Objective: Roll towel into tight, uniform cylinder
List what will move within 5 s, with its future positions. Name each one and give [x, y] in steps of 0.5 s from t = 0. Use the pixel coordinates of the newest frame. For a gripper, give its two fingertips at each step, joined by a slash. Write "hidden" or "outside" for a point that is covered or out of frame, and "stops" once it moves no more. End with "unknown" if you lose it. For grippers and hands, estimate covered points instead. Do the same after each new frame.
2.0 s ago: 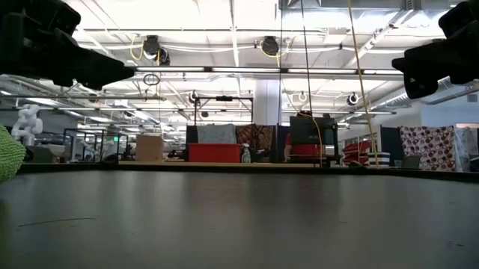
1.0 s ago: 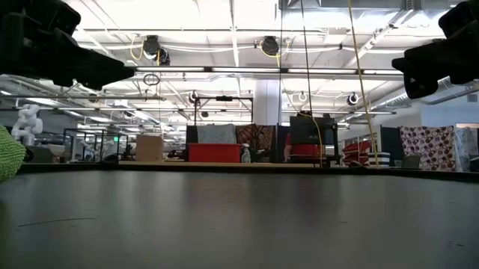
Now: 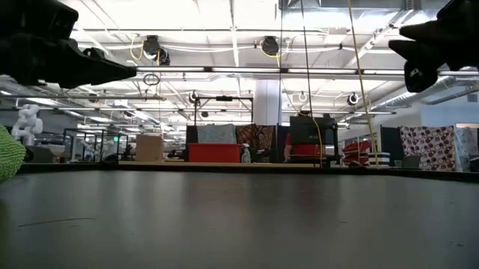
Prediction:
green microfiber towel: [9, 155] [9, 155] [9, 155] [9, 155] [9, 155] [9, 155] [9, 155] [10, 155] [11, 154] [12, 153] [45, 142]
left gripper: [136, 74]/[135, 69] [137, 73]/[136, 69] [136, 32]/[128, 14] [133, 0]/[120, 0] [132, 0]/[120, 0] outside outside outside outside outside outside
right gripper: [389, 44]/[400, 31] [387, 30]/[396, 13] [389, 15]/[403, 0] [386, 6]/[400, 0] outside outside [344, 3]/[356, 0] [344, 2]/[356, 0] [340, 7]/[351, 0] [336, 11]/[347, 0] [313, 14]/[324, 0]

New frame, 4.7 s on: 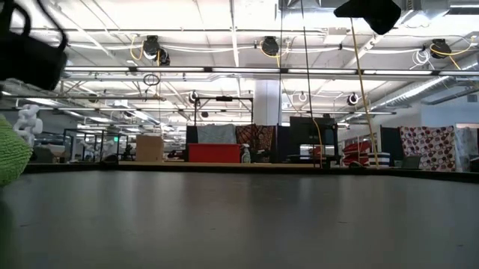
green microfiber towel: [12, 153] [68, 135] [110, 120] [100, 118] [109, 124] [117, 131] [123, 135] [122, 134] [124, 135] [129, 132] [133, 130]
left gripper: outside outside outside [54, 7]/[71, 2] [82, 24]/[106, 14] [109, 40]/[142, 25] [129, 50]/[168, 30] [122, 50]/[159, 30] [128, 51]/[166, 30] [135, 44]/[176, 19] [136, 39]/[178, 13]
right gripper: [335, 13]/[346, 0] [299, 14]/[310, 0] [265, 27]/[276, 9] [242, 78]/[249, 49] [229, 98]/[233, 77] [216, 118]/[217, 106] [206, 134]/[204, 127] [208, 135]/[201, 123] [214, 139]/[202, 124] [225, 133]/[217, 123] [234, 122]/[228, 113]

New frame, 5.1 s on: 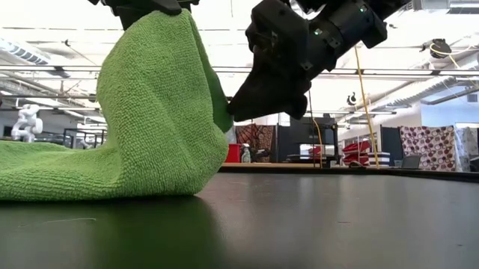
green microfiber towel: [133, 130] [135, 129] [137, 126] [150, 132] [195, 134] [199, 136] [199, 137] [199, 141] [212, 131] [253, 78] [257, 72]
left gripper: [136, 39]/[178, 13] [138, 37]/[181, 9] [144, 31]/[185, 0] [142, 60]/[155, 48] [133, 125]/[137, 120] [125, 143]/[142, 143] [125, 152]/[150, 152] [139, 153]/[150, 153] [153, 109]/[159, 108] [178, 0]/[183, 0] outside
right gripper: [234, 120]/[228, 109] [236, 134]/[229, 122] [231, 134]/[225, 126] [259, 137]/[257, 130] [324, 129]/[320, 123] [332, 129]/[326, 124] [331, 130]/[325, 125] [330, 131]/[324, 125] [341, 105]/[338, 101] [352, 0]/[356, 0] [361, 0]/[365, 0]

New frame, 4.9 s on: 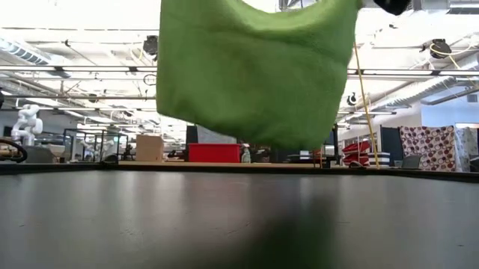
green microfiber towel: [256, 73] [260, 69] [260, 72] [259, 67] [265, 39] [246, 47] [188, 119] [142, 176] [142, 176] [142, 176] [182, 168]
left gripper: outside outside outside outside outside outside outside [160, 111]/[165, 109] [159, 111]/[164, 109] [159, 112]/[163, 110] [168, 95]/[172, 93]
right gripper: [359, 0]/[363, 0] [370, 0]/[374, 0] [364, 0]/[368, 0] outside outside outside outside [324, 142]/[319, 126] [313, 169]/[307, 160] [310, 176]/[305, 172] [313, 139]/[308, 136]

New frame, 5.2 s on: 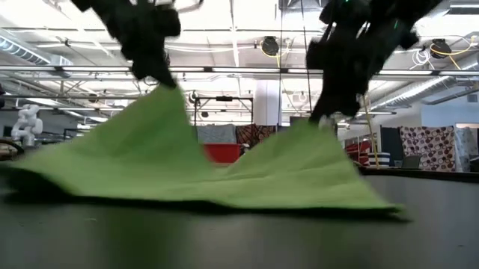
green microfiber towel: [198, 164] [283, 88] [284, 39] [310, 143] [312, 161] [309, 160] [312, 167] [313, 175] [307, 182] stops
left gripper: [171, 88]/[176, 86] [176, 0]/[180, 0] outside [175, 97]/[180, 95] [191, 120]/[195, 116] [183, 106]/[191, 97] [170, 112]/[187, 89] [168, 117]/[188, 87] [205, 116]/[207, 109] [251, 131]/[255, 116] [288, 134]/[293, 117]
right gripper: [314, 124]/[309, 121] [346, 2]/[341, 0] outside [385, 78]/[380, 75] [391, 115]/[387, 112] [410, 110]/[409, 108] [434, 110]/[441, 112] [450, 109]/[462, 117] [430, 105]/[436, 125] [412, 136]/[419, 144] [409, 172]/[423, 178]

